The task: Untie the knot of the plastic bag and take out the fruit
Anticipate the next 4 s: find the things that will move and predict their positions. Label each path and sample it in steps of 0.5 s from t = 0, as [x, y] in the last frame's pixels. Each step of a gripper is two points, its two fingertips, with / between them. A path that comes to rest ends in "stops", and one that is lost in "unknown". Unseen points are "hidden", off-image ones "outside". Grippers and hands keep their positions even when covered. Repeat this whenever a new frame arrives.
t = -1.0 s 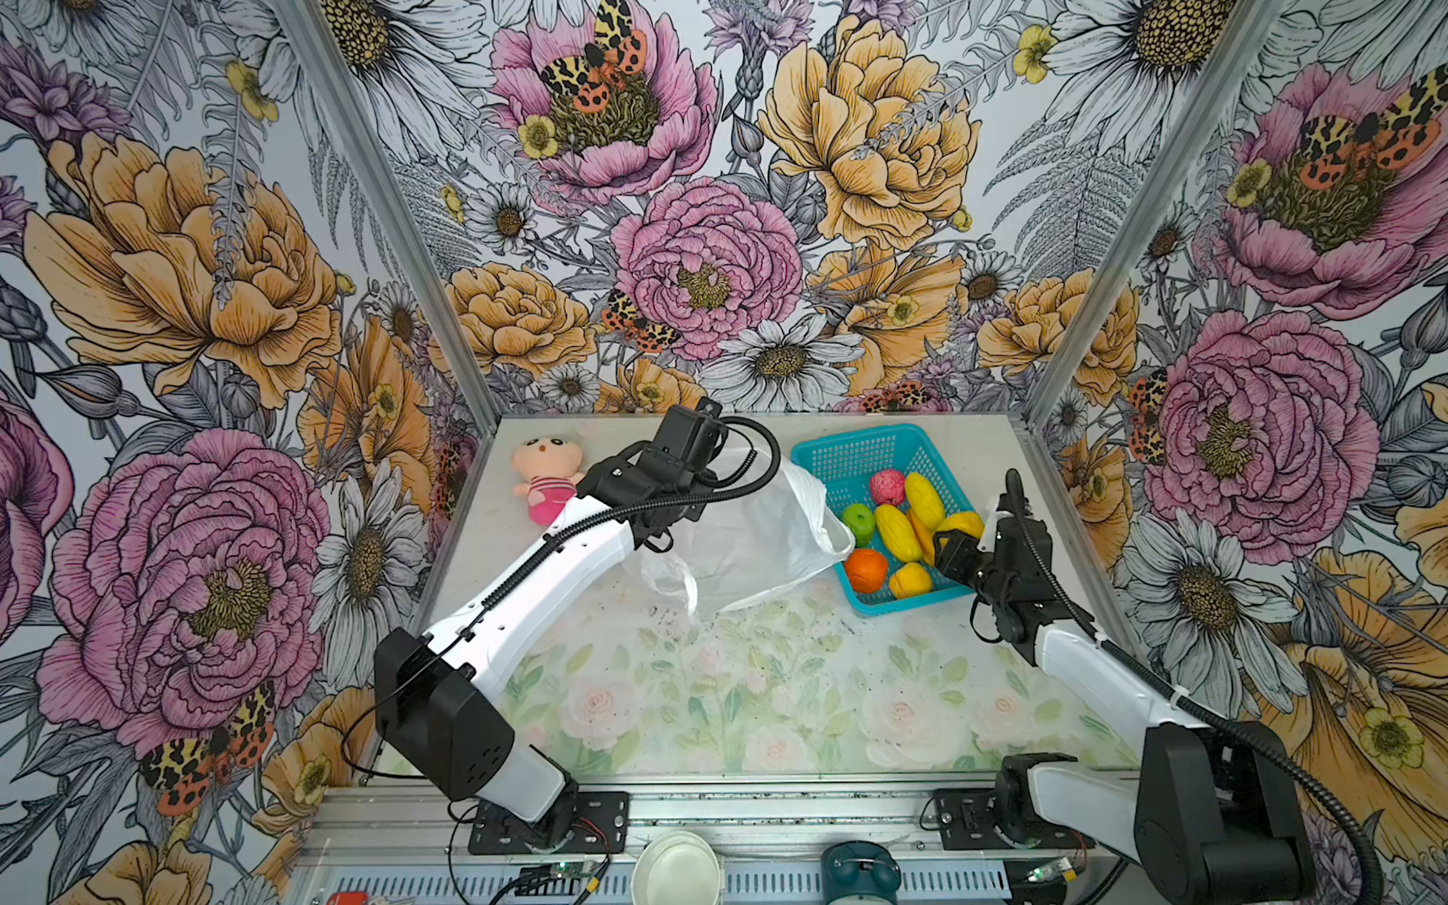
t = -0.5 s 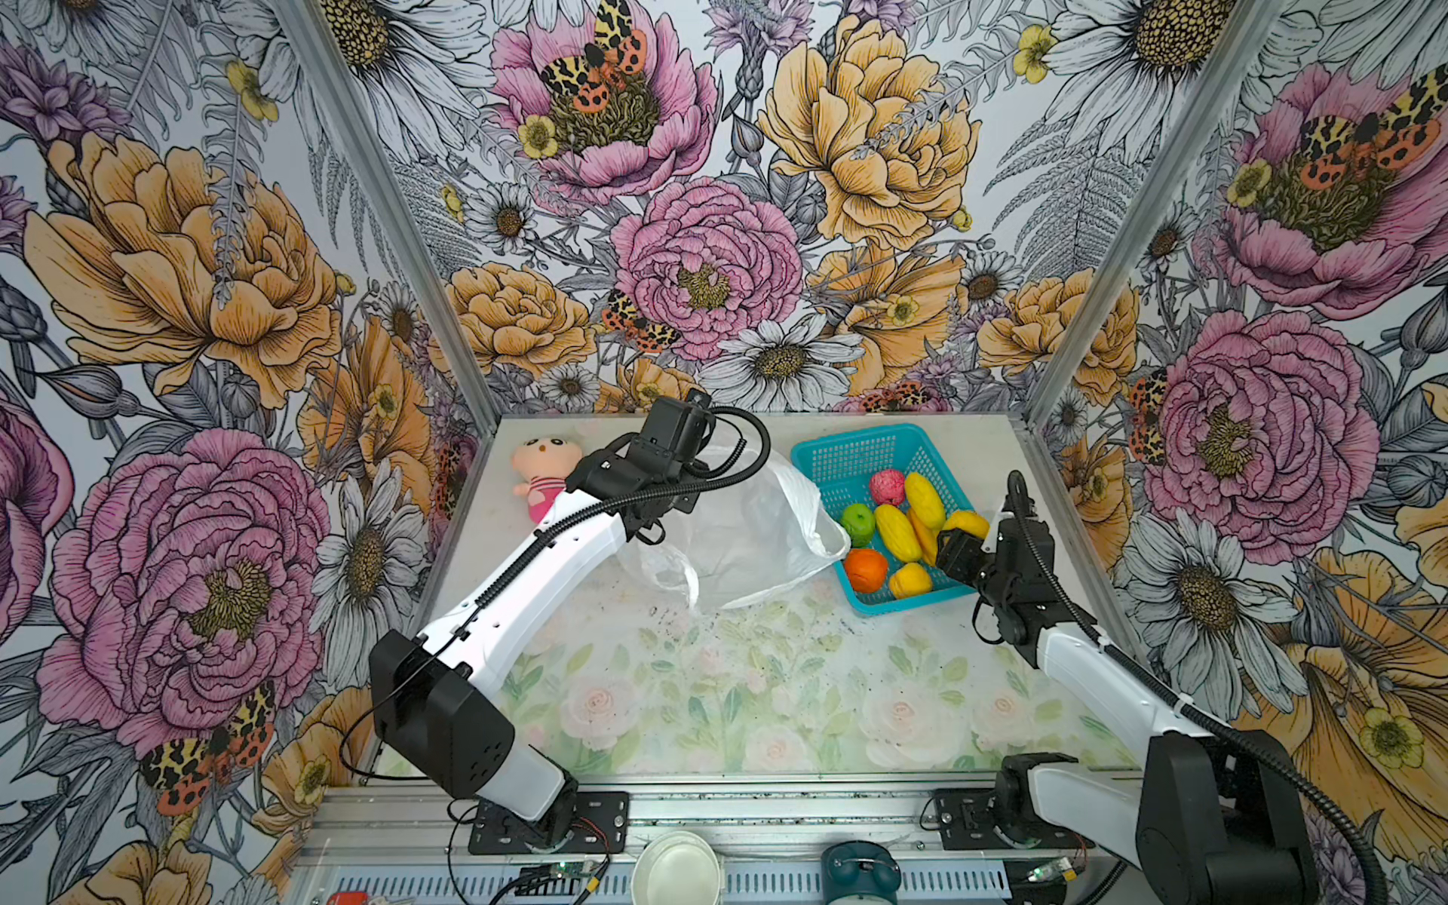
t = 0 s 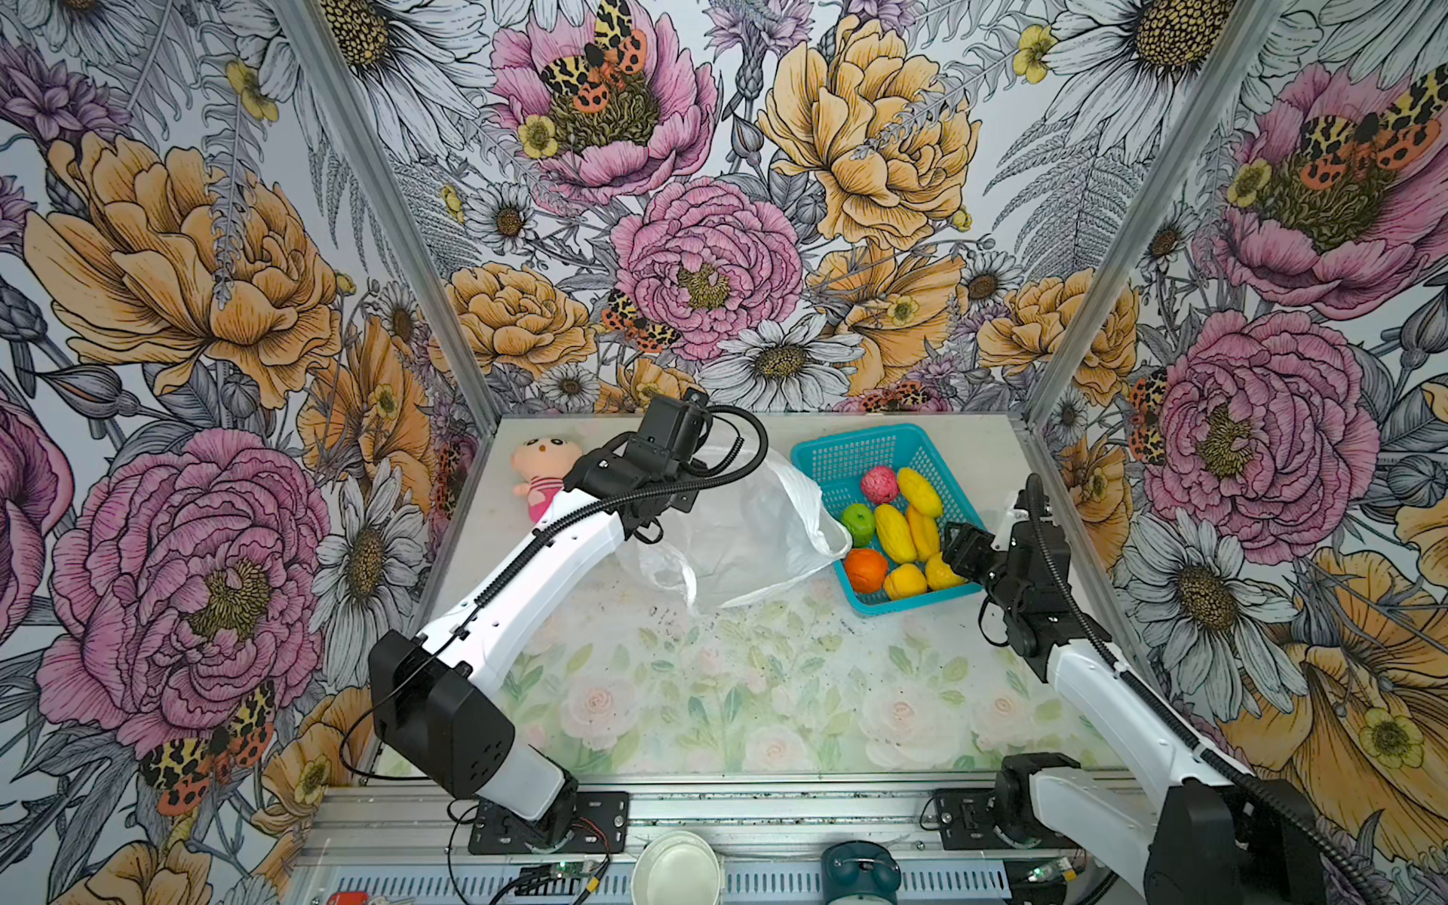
white plastic bag: [733, 532] [683, 491] stops
robot's left gripper: [669, 466]/[671, 467] [677, 369]/[678, 369] [695, 418]/[714, 427] [626, 434]/[692, 446] [484, 601]/[547, 573] [473, 592]/[532, 558] [510, 550]/[567, 530] [529, 535]/[586, 522] [533, 527]/[590, 516]
robot's right gripper: [948, 525]/[982, 541] [949, 518]/[982, 531] [944, 511]/[978, 524] [962, 493]/[1014, 517] [1009, 494]/[1068, 524] [991, 514]/[1046, 539] [934, 515]/[987, 518] [931, 517]/[986, 514] [947, 511]/[1003, 514]

